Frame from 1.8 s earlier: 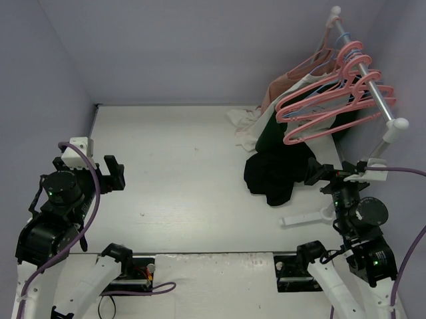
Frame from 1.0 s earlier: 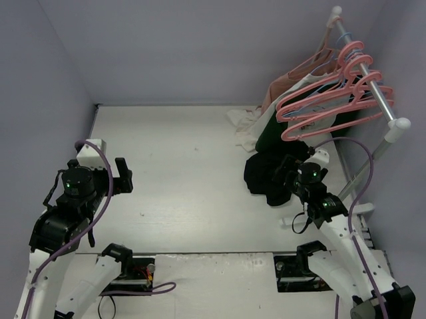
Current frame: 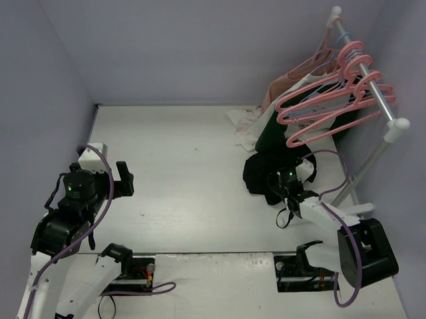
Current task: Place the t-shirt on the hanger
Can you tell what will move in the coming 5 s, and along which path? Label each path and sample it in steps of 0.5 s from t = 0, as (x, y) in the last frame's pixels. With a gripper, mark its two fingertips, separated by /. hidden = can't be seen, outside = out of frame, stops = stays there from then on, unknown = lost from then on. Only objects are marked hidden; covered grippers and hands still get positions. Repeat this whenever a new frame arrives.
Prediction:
black t-shirt: (277, 171) (228, 182) (197, 182) (169, 183) stops
robot's left gripper: (106, 174)/(132, 174) (100, 172)/(127, 171) (79, 163)/(108, 159) (93, 168)/(121, 165) (143, 187)/(165, 183) (190, 194)/(211, 196) (183, 205)/(203, 208) (191, 202)/(207, 204) (194, 200)/(194, 200) (188, 195)/(188, 195) (188, 191)/(188, 191)
robot's right gripper: (278, 185)/(278, 185) (222, 179)/(222, 179) (159, 117)/(159, 117) (202, 155)/(218, 147) (237, 166)/(251, 163) (230, 180)/(237, 178) (230, 190)/(237, 187) (227, 195)/(234, 192) (218, 197)/(228, 192) (213, 201)/(220, 196) (215, 200)/(224, 195)

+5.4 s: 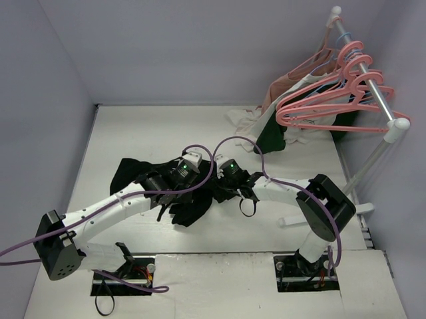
black t-shirt: (172, 184) (171, 184) (170, 185) (172, 146) (174, 108) (176, 157) (180, 178) (181, 187) stops
robot's left gripper: (188, 193)/(188, 193) (187, 193)/(187, 193) (181, 189)/(181, 189) (158, 87)/(158, 87) (119, 49)/(119, 49) (164, 164)/(164, 164) (172, 169)/(172, 169) (178, 160)/(178, 160) (180, 163)/(180, 163) stops
robot's right gripper: (217, 197)/(225, 192) (213, 191)/(220, 187) (215, 184)/(215, 184) (197, 91)/(197, 91) (182, 63)/(182, 63) (214, 169)/(214, 169) (202, 170)/(213, 165) (270, 114)/(287, 121) (306, 114)/(322, 128) (315, 101)/(327, 118) (318, 101)/(325, 113)

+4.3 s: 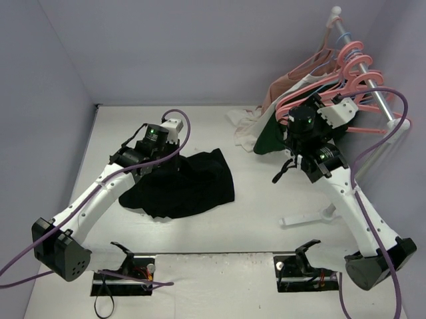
pink plastic hanger: (349, 114) (352, 115) (354, 116) (352, 115) (347, 112) (342, 109) (341, 108) (343, 108) (348, 109) stops
robot's right gripper: (311, 107)/(324, 122) (317, 99)/(328, 116) (319, 108)/(322, 113) (326, 119)/(328, 122) (326, 116)/(328, 119) (328, 116)/(328, 116) (317, 116)/(325, 127) (308, 104)/(317, 115) (316, 112)/(318, 115) (319, 117)/(324, 124) (312, 121)/(318, 128)

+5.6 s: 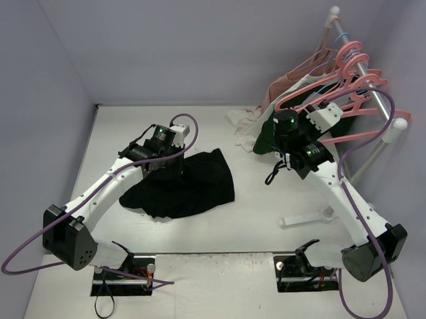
black t-shirt: (181, 187) (181, 187) (181, 187) (181, 187) (180, 187) (178, 184) (175, 179) stops
pink plastic hanger: (352, 118) (356, 118) (335, 118) (292, 139) (246, 160) (214, 148) (208, 129) (205, 130) (195, 144) (191, 153) (192, 156)
robot's left gripper: (183, 169)/(183, 169) (183, 170)/(183, 170) (183, 170)/(183, 170) (182, 169)/(182, 169) (168, 165)/(168, 165) (162, 151)/(162, 151) (151, 109)/(151, 109) (158, 131)/(158, 131) (143, 121)/(143, 121) (146, 125)/(146, 125) (149, 134)/(149, 134)
robot's right gripper: (308, 120)/(314, 126) (311, 114)/(317, 121) (293, 117)/(299, 122) (262, 142)/(269, 146) (217, 171)/(224, 173) (189, 171)/(195, 168) (205, 158)/(209, 152) (208, 161)/(211, 155) (205, 179)/(207, 174) (202, 183)/(204, 178) (208, 179)/(210, 174)

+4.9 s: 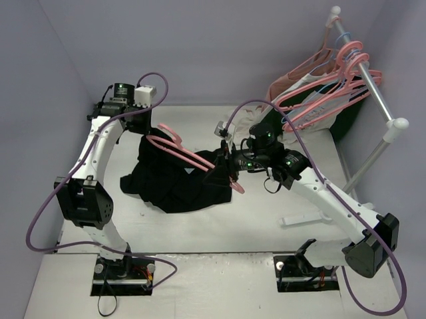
black t-shirt: (174, 176) (174, 176) (173, 175) (172, 169) (180, 149) (173, 142) (172, 143) (169, 147) (174, 157) stops
pink plastic hanger: (191, 157) (198, 155) (192, 158) (190, 158) (190, 129) (183, 126) (182, 127) (181, 128) (179, 130) stops
robot's left gripper: (151, 132)/(151, 132) (149, 134)/(149, 134) (156, 130)/(156, 130) (158, 122)/(158, 122) (150, 91)/(150, 91) (166, 102)/(166, 102) (173, 105)/(173, 105) (157, 94)/(173, 107) (129, 87)/(149, 100) (138, 117)/(151, 132) (140, 116)/(149, 132)
robot's right gripper: (204, 180)/(206, 175) (210, 179)/(211, 174) (209, 184)/(210, 179) (209, 186)/(209, 180) (210, 154)/(210, 148) (201, 157)/(201, 151) (200, 158)/(200, 152) (204, 154)/(204, 148) (201, 155)/(201, 151) stops

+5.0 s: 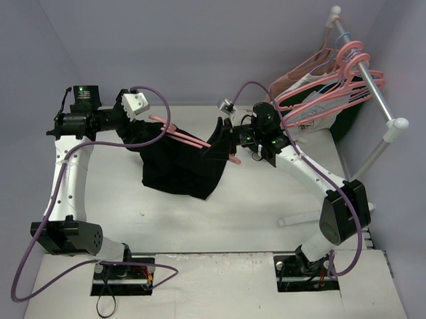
black t-shirt: (173, 158) (173, 158) (170, 159) (167, 161) (163, 158) (163, 161) (164, 164) (165, 164) (165, 165) (170, 161) (177, 164)
pink plastic hanger: (179, 134) (179, 134) (182, 133) (180, 129) (164, 112) (162, 111) (163, 114) (165, 116) (168, 116) (174, 118) (182, 126)
robot's left gripper: (140, 115)/(149, 132) (147, 117)/(154, 134) (155, 132)/(156, 133) (156, 135)/(156, 136) (144, 126)/(144, 126) (146, 132)/(146, 132) (146, 136)/(147, 136) (148, 137)/(148, 138) (150, 138)/(151, 138) (154, 142)/(154, 142) (158, 148)/(158, 149)
robot's right gripper: (201, 157)/(200, 153) (202, 158)/(201, 154) (203, 153)/(202, 149) (218, 134)/(218, 127) (229, 106)/(236, 102) (173, 144)/(180, 141) (168, 146)/(175, 144) (165, 149)/(173, 147) (169, 152)/(172, 151) (198, 128)/(198, 128) (222, 121)/(222, 121)

